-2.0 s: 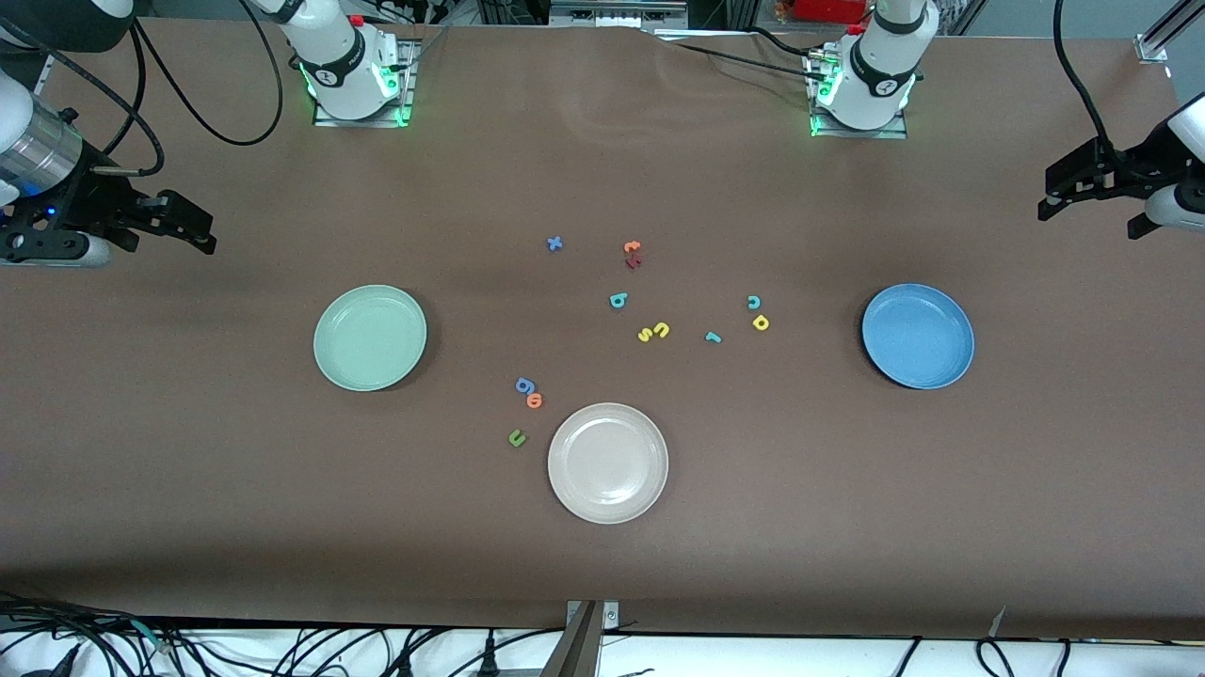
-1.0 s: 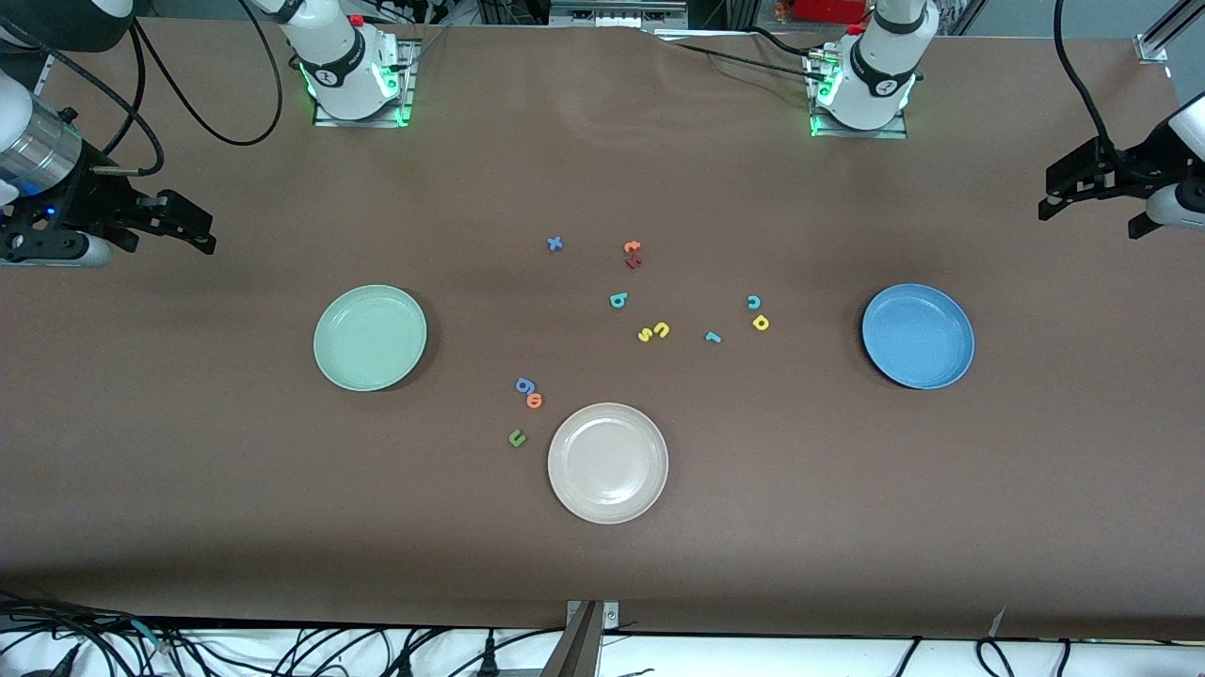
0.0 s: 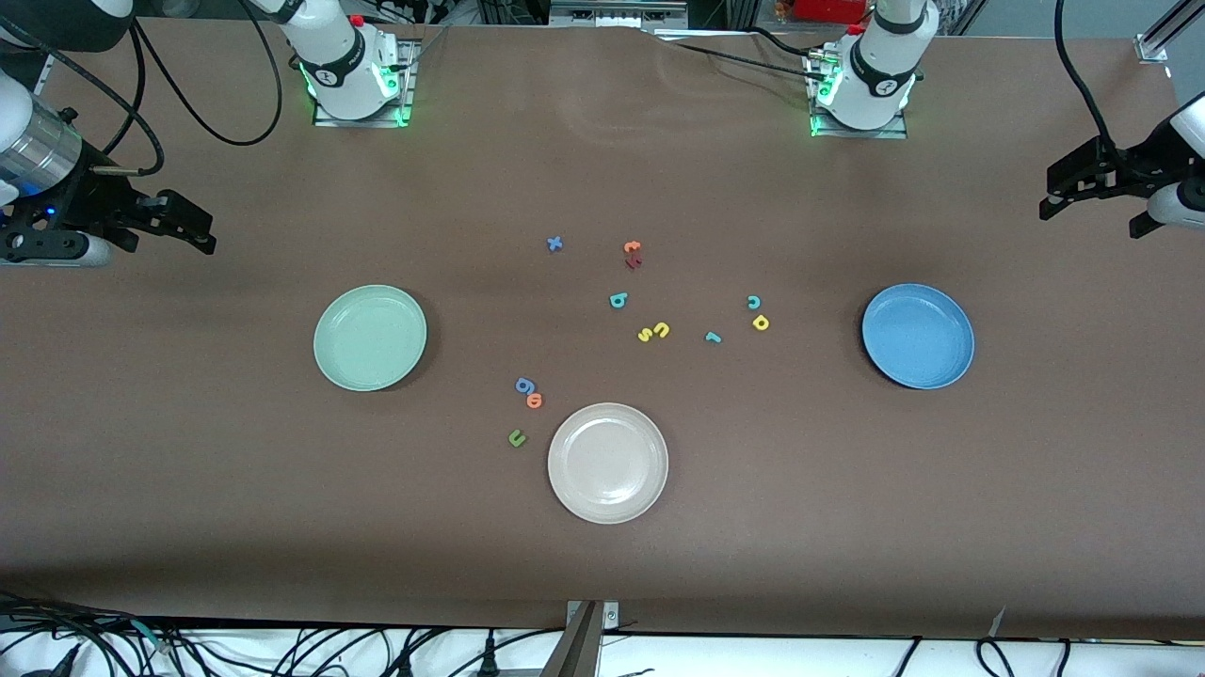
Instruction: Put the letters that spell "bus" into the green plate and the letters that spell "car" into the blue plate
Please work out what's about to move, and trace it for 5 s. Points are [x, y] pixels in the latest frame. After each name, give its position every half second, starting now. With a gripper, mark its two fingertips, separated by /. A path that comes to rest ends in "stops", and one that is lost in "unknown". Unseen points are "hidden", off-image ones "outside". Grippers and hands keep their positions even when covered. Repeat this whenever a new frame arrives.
robot's right gripper: [138, 246]/[210, 248] [138, 246]/[210, 248] [138, 246]/[210, 248] [138, 246]/[210, 248] [138, 246]/[210, 248] [131, 246]/[202, 249] [142, 248]/[213, 251] [185, 244]/[254, 244] [340, 253]/[403, 266] [496, 248]/[550, 270] [611, 274]/[651, 302]

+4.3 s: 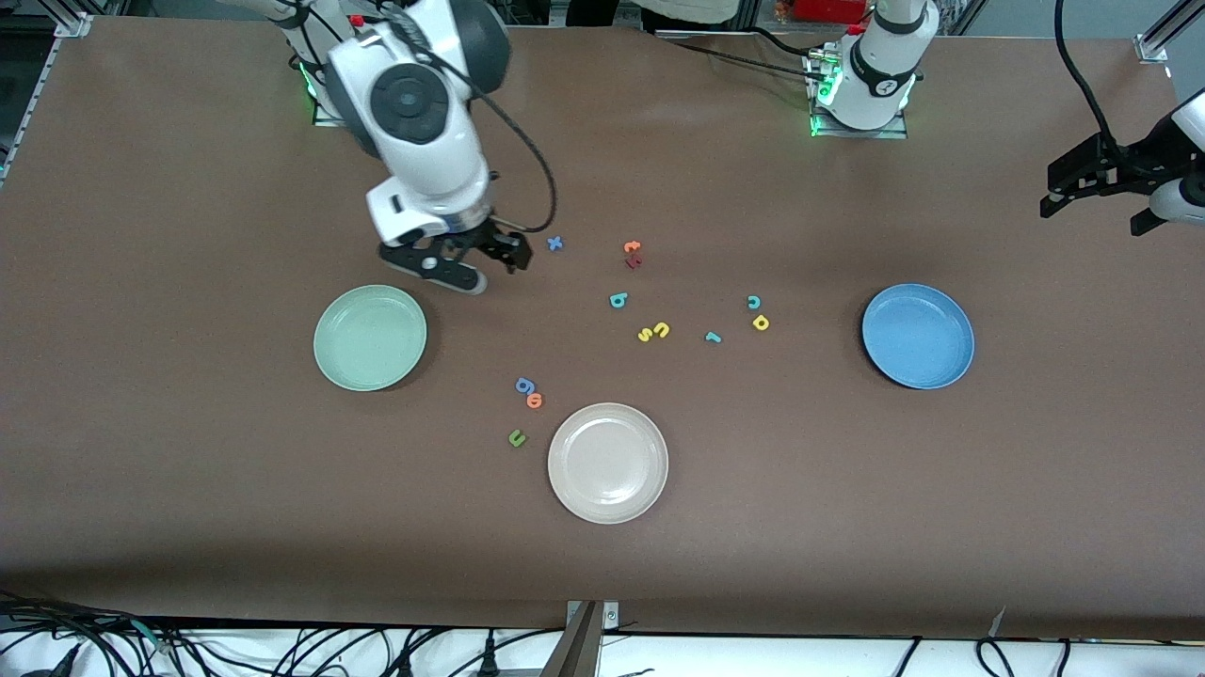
robot's left gripper: [1045, 210]/[1129, 226] [1049, 210]/[1132, 226] [1066, 212]/[1149, 225] [1060, 227]/[1140, 239] [1027, 252]/[1099, 264] [976, 300]/[1038, 312] [890, 323]/[946, 324] [824, 334]/[877, 330] [763, 339]/[808, 320] [748, 337]/[788, 318] [726, 324]/[765, 304]
robot's right gripper: [453, 248]/[509, 268] [582, 260]/[626, 287] [645, 299]/[675, 324] [653, 317]/[679, 335] [650, 319]/[675, 334] [650, 322]/[670, 333] [647, 324]/[665, 335] [645, 325]/[658, 332] [616, 317]/[630, 326] [539, 316]/[555, 324] [429, 301]/[446, 306]

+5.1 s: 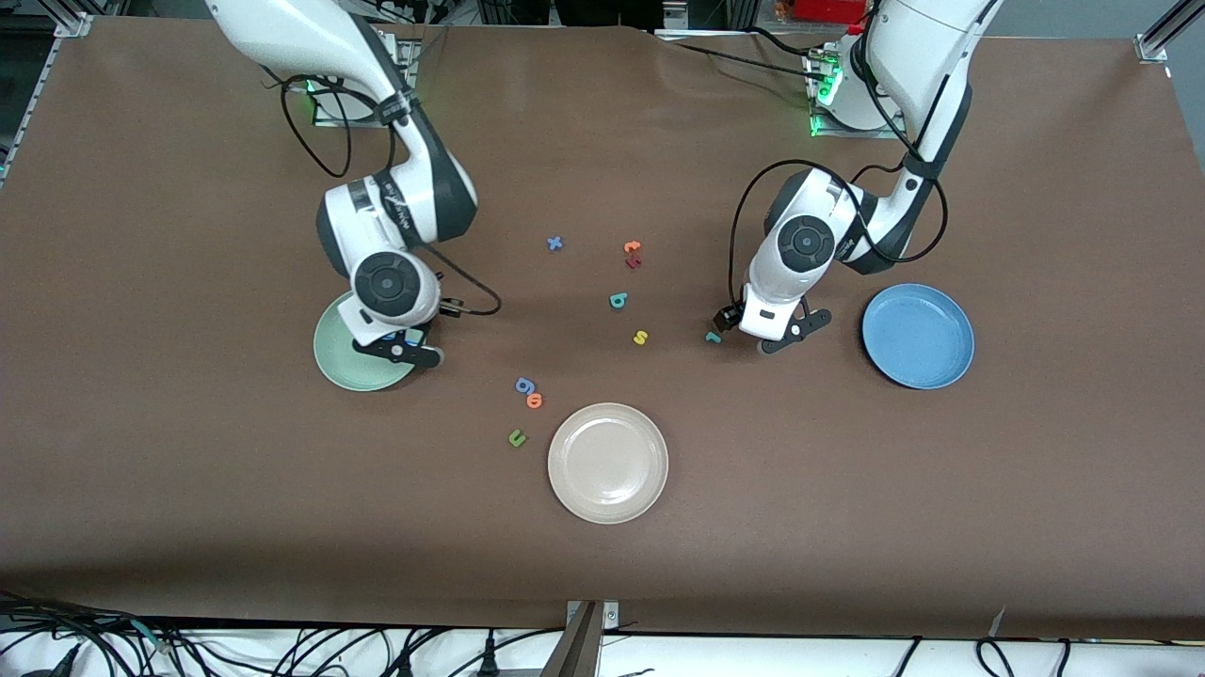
robot's left gripper: [727, 324]/[765, 304] [740, 328]/[776, 309] [749, 332]/[783, 313] [747, 332]/[780, 313] [742, 329]/[772, 312] [752, 327]/[767, 320] [772, 337]/[787, 332] [854, 350]/[872, 349] [897, 346]/[915, 347] [903, 340]/[923, 341] [882, 340]/[915, 342]
robot's right gripper: [412, 301]/[429, 305] [368, 313]/[387, 319] [388, 302]/[432, 320] [499, 294]/[536, 324] [602, 313]/[625, 341] [624, 317]/[646, 341] [625, 318]/[646, 339] [626, 323]/[647, 343] [633, 334]/[644, 344] [605, 333]/[614, 342] [511, 310]/[523, 317]

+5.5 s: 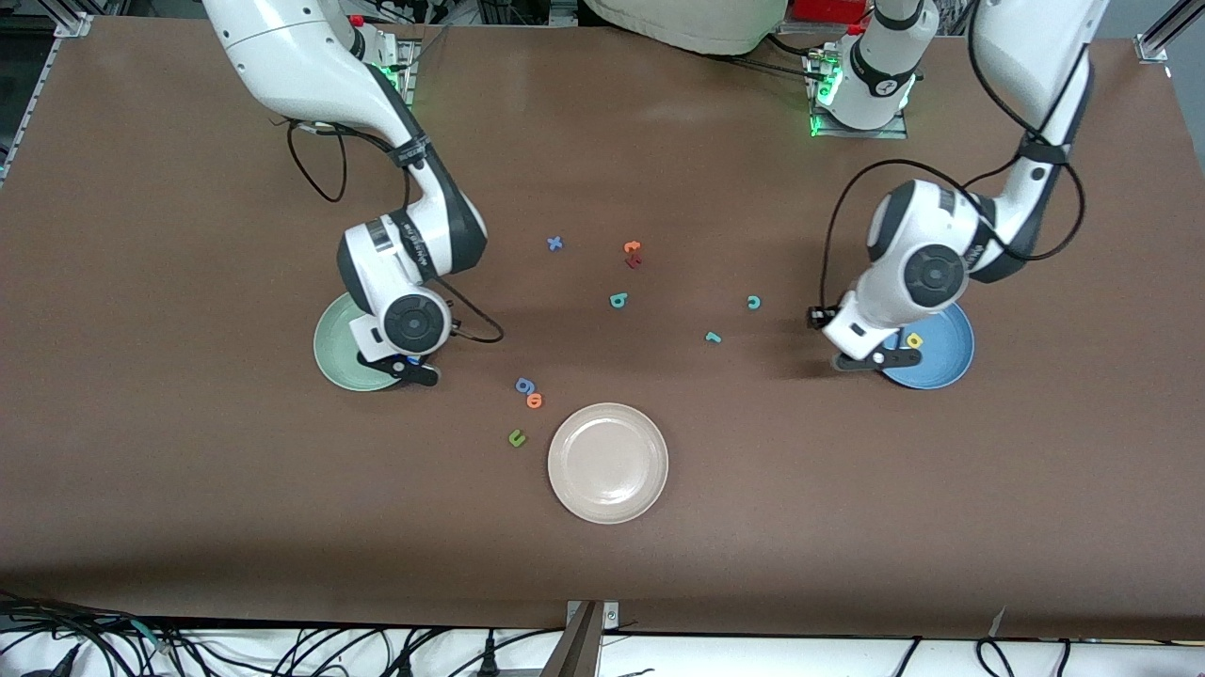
teal letter c: [753, 301] [753, 301] hidden hidden hidden hidden hidden hidden hidden [877, 329] hidden
robot's left gripper: [816, 323]/[852, 321] [756, 303]/[797, 305] [733, 300]/[772, 305] [734, 297]/[770, 302] [742, 300]/[761, 303] [754, 308]/[766, 310] [825, 325]/[837, 329] [890, 331]/[902, 336] [882, 328]/[899, 335] [880, 331]/[912, 343] [806, 323]/[843, 325]
robot's right gripper: [408, 310]/[422, 315] [378, 312]/[397, 319] [412, 287]/[459, 308] [548, 276]/[581, 308] [595, 281]/[617, 311] [604, 290]/[624, 317] [613, 300]/[622, 312] [585, 299]/[595, 309] [502, 299]/[516, 306] [384, 321]/[400, 326] [331, 336]/[347, 341]

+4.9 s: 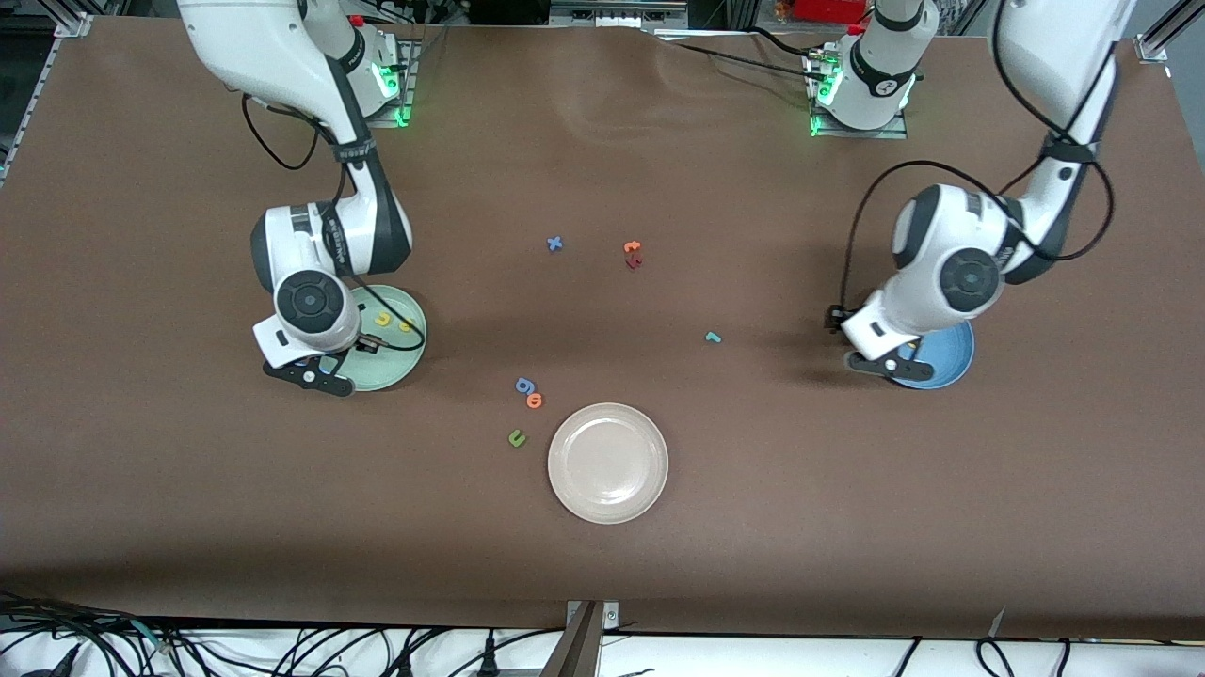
robot's left gripper: [830, 327]/[867, 333] [767, 324]/[802, 319] [739, 343]/[767, 327] [706, 347]/[726, 323] [715, 355]/[733, 328] [710, 357]/[726, 330] [704, 357]/[720, 331] [703, 356]/[718, 332] [702, 354]/[715, 335] [708, 348]/[712, 344] [753, 344]/[757, 341]
robot's right gripper: [330, 337]/[345, 342] [338, 331]/[373, 346] [320, 315]/[376, 333] [226, 310]/[291, 308] [160, 282]/[231, 279] [144, 250]/[213, 254] [133, 238]/[203, 239] [124, 241]/[195, 243] [123, 244]/[195, 244] stops

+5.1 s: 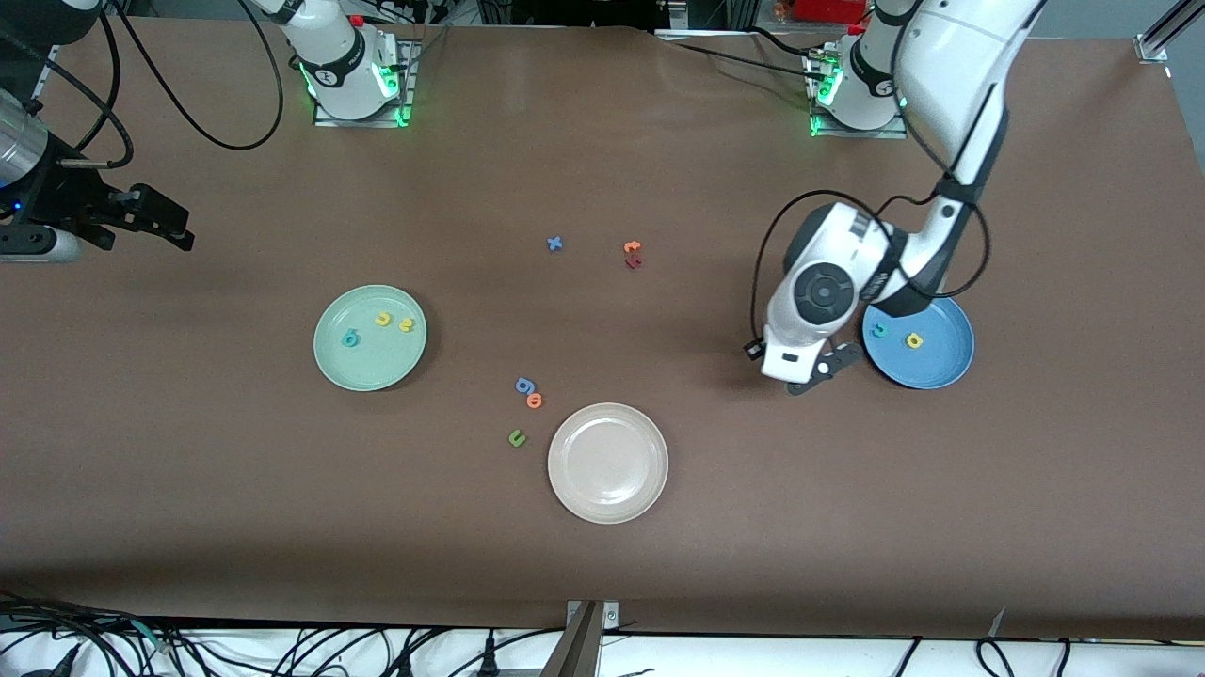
robot's left gripper: [770, 342]/[774, 339] [867, 348]/[873, 347] [925, 350]/[930, 351] [917, 350]/[923, 352] [909, 349]/[938, 357] [953, 332]/[1011, 347] [1025, 303]/[1102, 320] [1066, 274]/[1156, 291] [1059, 230]/[1154, 245] [1039, 214]/[1129, 223] [1057, 211]/[1138, 205]

